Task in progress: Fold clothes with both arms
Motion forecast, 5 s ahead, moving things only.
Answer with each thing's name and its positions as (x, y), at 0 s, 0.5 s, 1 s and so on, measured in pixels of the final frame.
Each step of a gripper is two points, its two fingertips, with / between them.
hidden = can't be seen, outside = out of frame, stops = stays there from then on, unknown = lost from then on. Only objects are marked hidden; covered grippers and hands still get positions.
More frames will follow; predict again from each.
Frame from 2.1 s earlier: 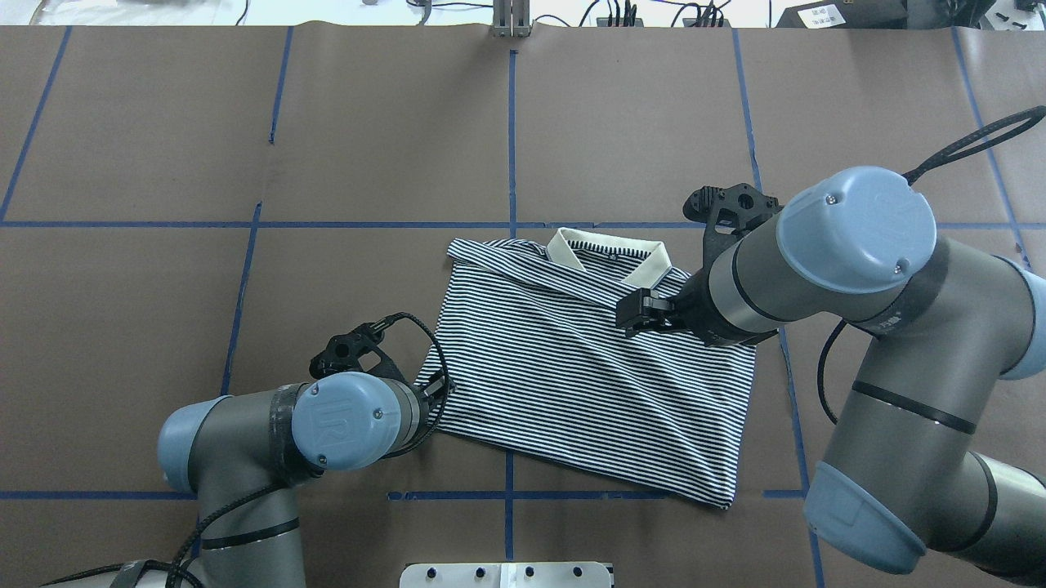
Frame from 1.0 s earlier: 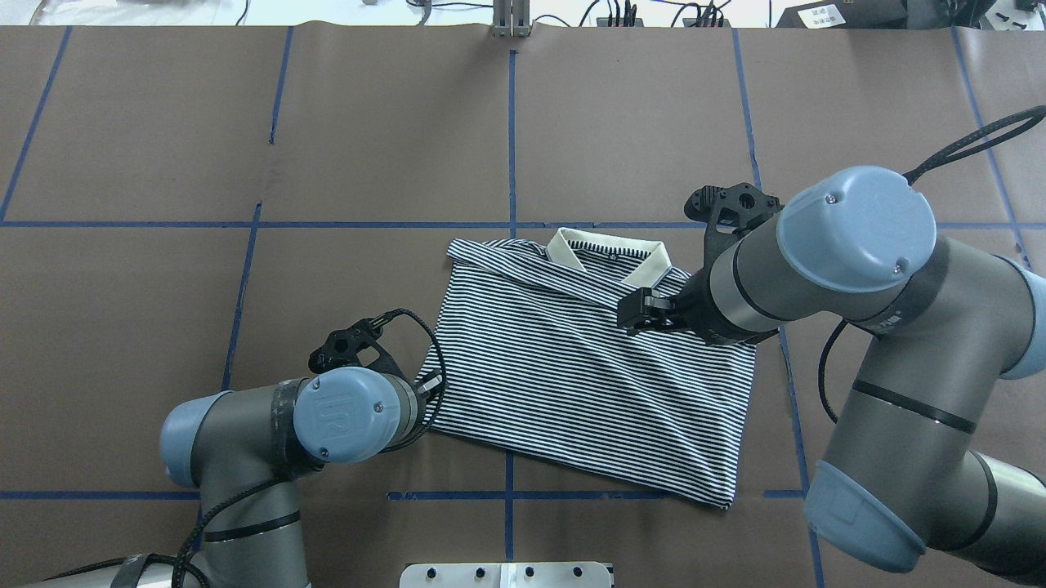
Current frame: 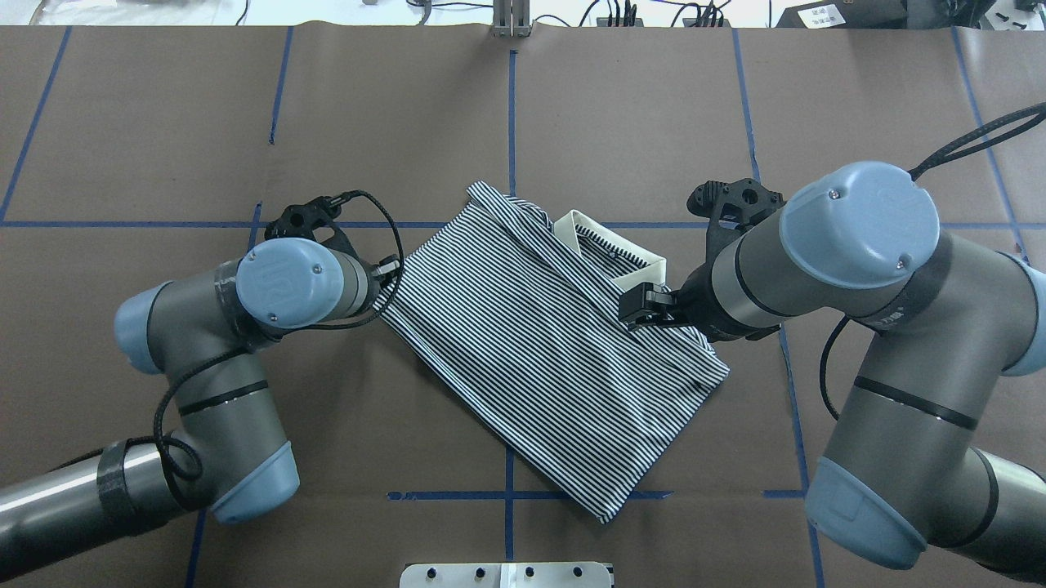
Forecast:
striped polo shirt: (556, 341) (520, 311) (510, 279) stops
robot's left gripper: (373, 289)/(374, 289) (382, 194)/(384, 193) (421, 134)/(422, 134) (415, 129)/(441, 119) (382, 116)/(433, 100) (342, 155)/(397, 139) (333, 186)/(392, 170) (328, 195)/(386, 179) (329, 196)/(387, 180) (329, 197)/(387, 181) (338, 202)/(396, 186)
robot's right gripper: (633, 324)/(704, 333) (632, 324)/(703, 335) (628, 322)/(699, 333) (629, 316)/(699, 327) (625, 299)/(695, 308) (592, 292)/(657, 293) (558, 343)/(621, 334) (551, 371)/(612, 358) (562, 377)/(621, 362) (574, 380)/(633, 363) (601, 369)/(660, 351)

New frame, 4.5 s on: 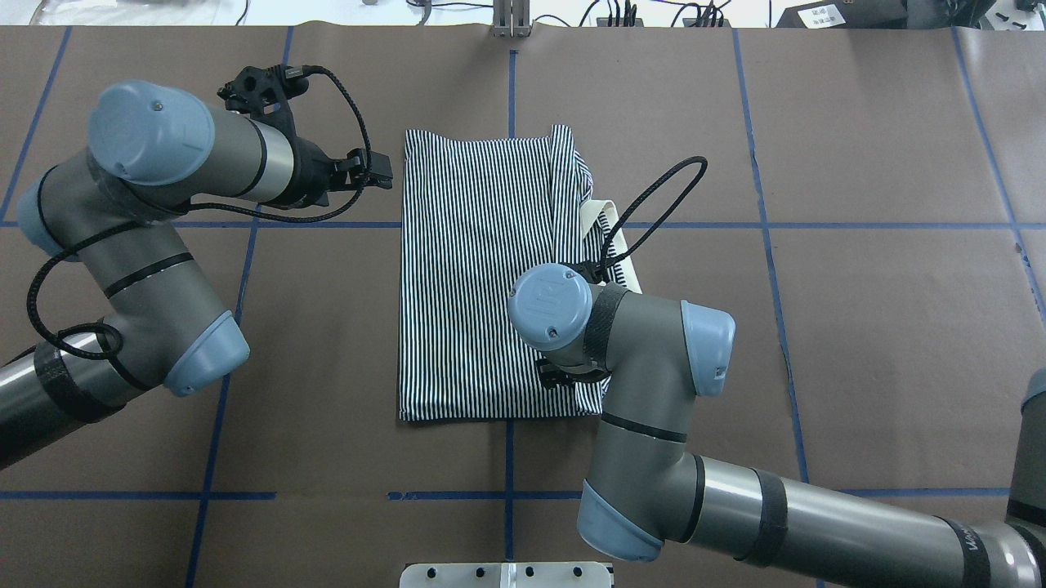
robot's left gripper: (330, 197)/(388, 182) (339, 202)/(397, 187) (352, 213)/(409, 195) stops
robot's right gripper: (575, 380)/(634, 363) (607, 367)/(666, 349) (663, 356)/(724, 334) (583, 321)/(644, 300) (566, 334)/(623, 313) (578, 341)/(634, 319) (587, 343)/(643, 321) (622, 336)/(678, 315) (624, 325)/(682, 304) (577, 311)/(634, 289) (567, 308)/(623, 287)

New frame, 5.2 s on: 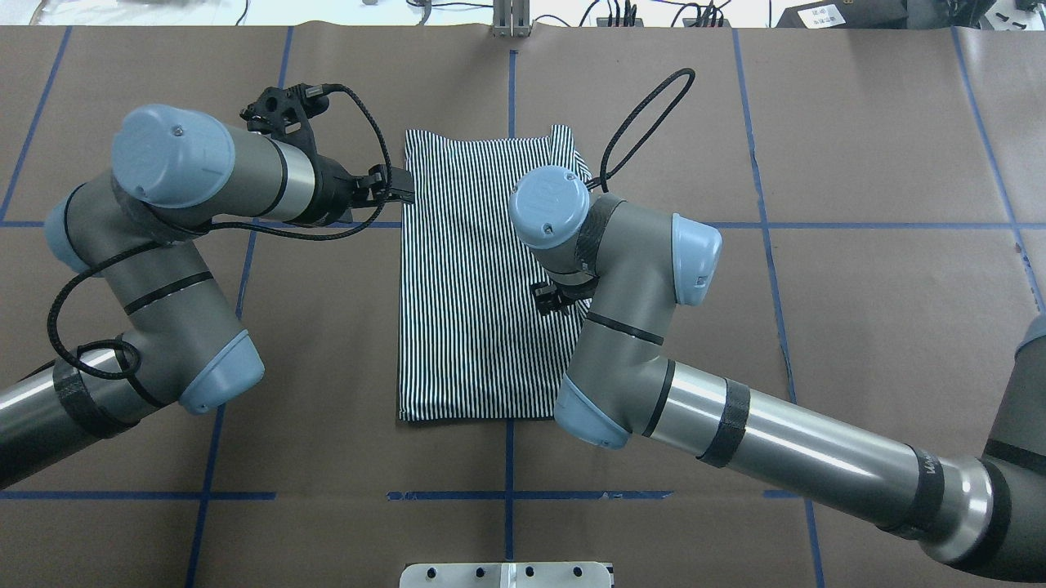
robot's right gripper: (568, 309)/(623, 287) (579, 306)/(635, 285) (615, 292)/(671, 271) (637, 291)/(695, 267) (568, 269)/(624, 247) (560, 265)/(615, 245) (573, 271)/(627, 251) (581, 271)/(635, 251) (618, 258)/(673, 238) (628, 236)/(685, 214) (560, 200)/(615, 178)

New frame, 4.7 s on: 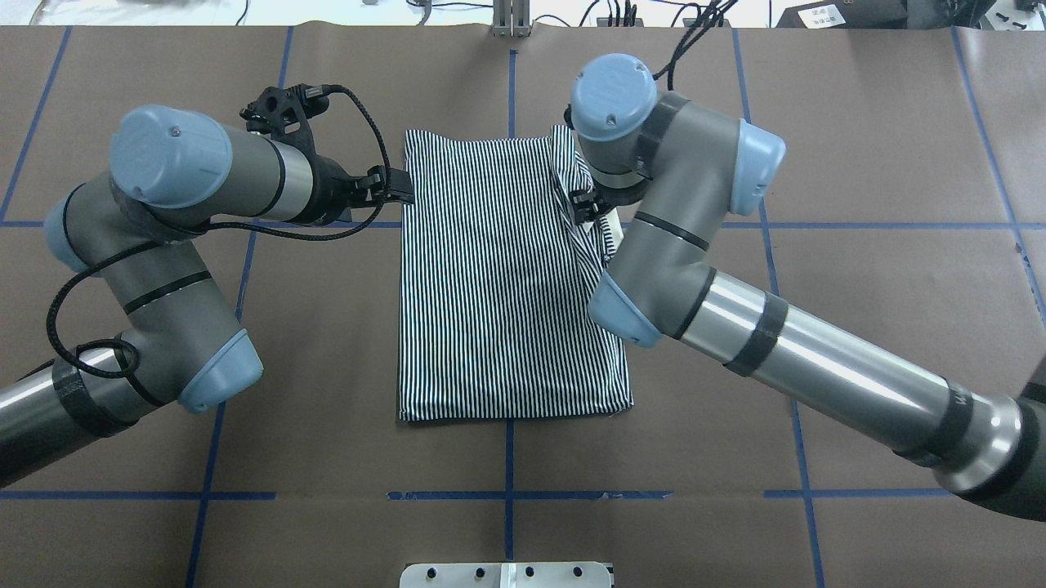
robot's left gripper: (353, 212)/(409, 196) (345, 202)/(402, 187) (336, 195)/(393, 179) (334, 193)/(391, 177) (334, 194)/(391, 178) (335, 193)/(392, 178) (350, 239)/(406, 217) (375, 338)/(430, 306) (384, 404)/(437, 369) (381, 412)/(432, 377) (388, 413)/(434, 382)
robot's right gripper: (599, 220)/(656, 199) (554, 200)/(608, 177) (556, 213)/(606, 189) (561, 218)/(610, 193) (607, 191)/(656, 163) (653, 145)/(705, 116) (614, 165)/(673, 148) (613, 220)/(675, 214) (610, 227)/(672, 222) stops

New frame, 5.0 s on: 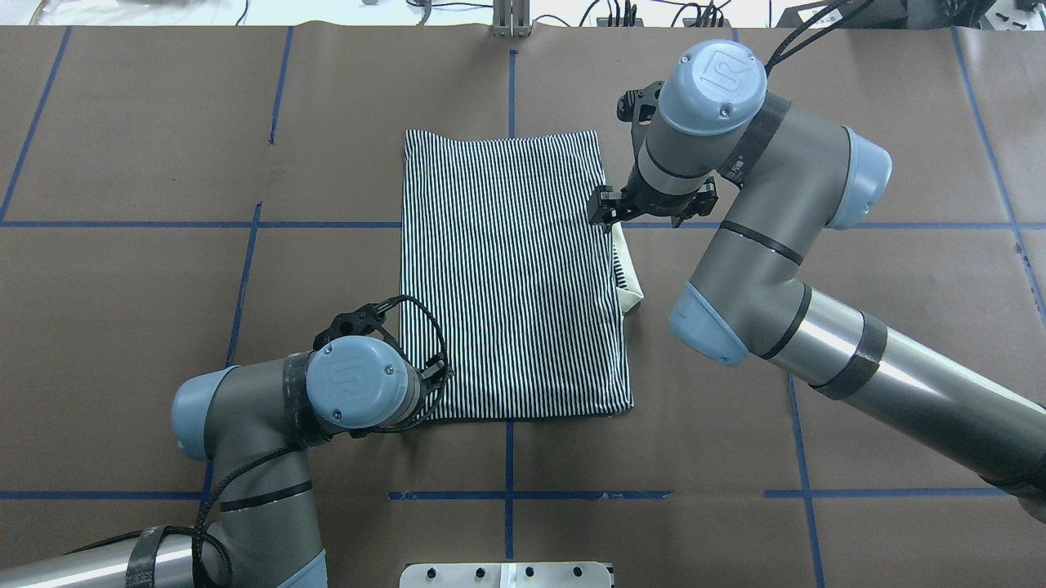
robot's left gripper: (387, 414)/(434, 382) (413, 402)/(428, 392) (422, 395)/(424, 394) (419, 388)/(422, 387) stops
robot's right gripper: (608, 227)/(670, 222) (610, 228)/(672, 223) (612, 230)/(674, 225) (582, 269)/(645, 277) (559, 321)/(616, 344) (567, 352)/(624, 376) (559, 359)/(610, 392) (544, 357)/(587, 400) (545, 359)/(586, 403) (550, 371)/(592, 415) (549, 376)/(591, 420)

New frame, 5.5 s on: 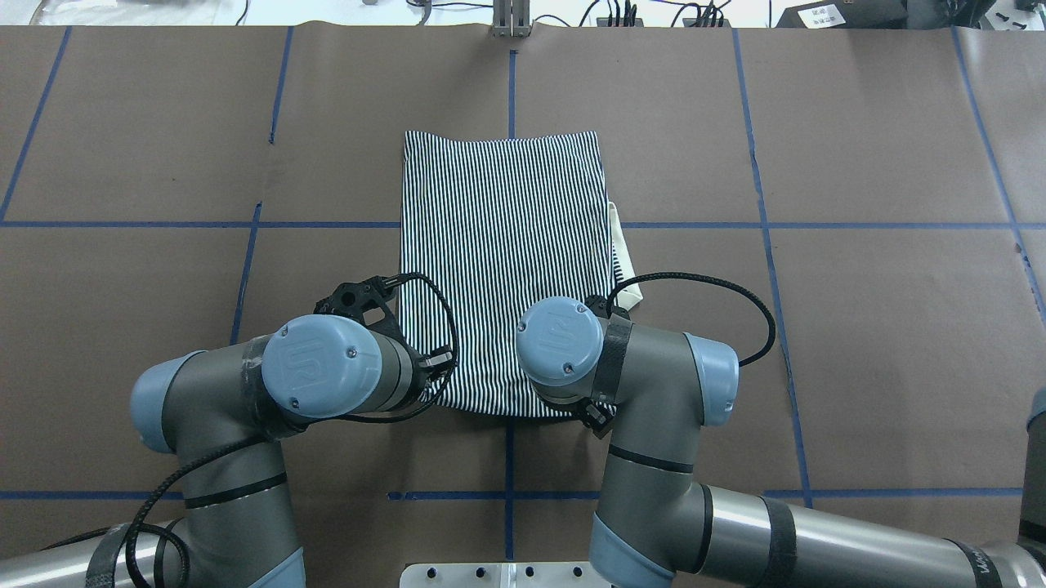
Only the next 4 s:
striped polo shirt: (513, 278) (513, 278) (513, 278) (513, 278) (513, 276) (513, 276) (511, 280) (501, 301) (496, 332)
robot's left gripper: (422, 380)/(425, 379) (423, 381)/(425, 380) (423, 381)/(425, 380) (423, 381)/(425, 380) (424, 381)/(426, 380) (425, 381)/(427, 380) (425, 381)/(427, 380) (421, 398)/(423, 397) (409, 452)/(412, 450)
robot's right gripper: (545, 375)/(588, 418) (545, 372)/(588, 415) (548, 373)/(590, 414) (553, 375)/(585, 408) (554, 373)/(581, 400) (563, 379)/(566, 382) (562, 373)/(564, 375) (554, 379)/(556, 381) (551, 431)/(554, 433)

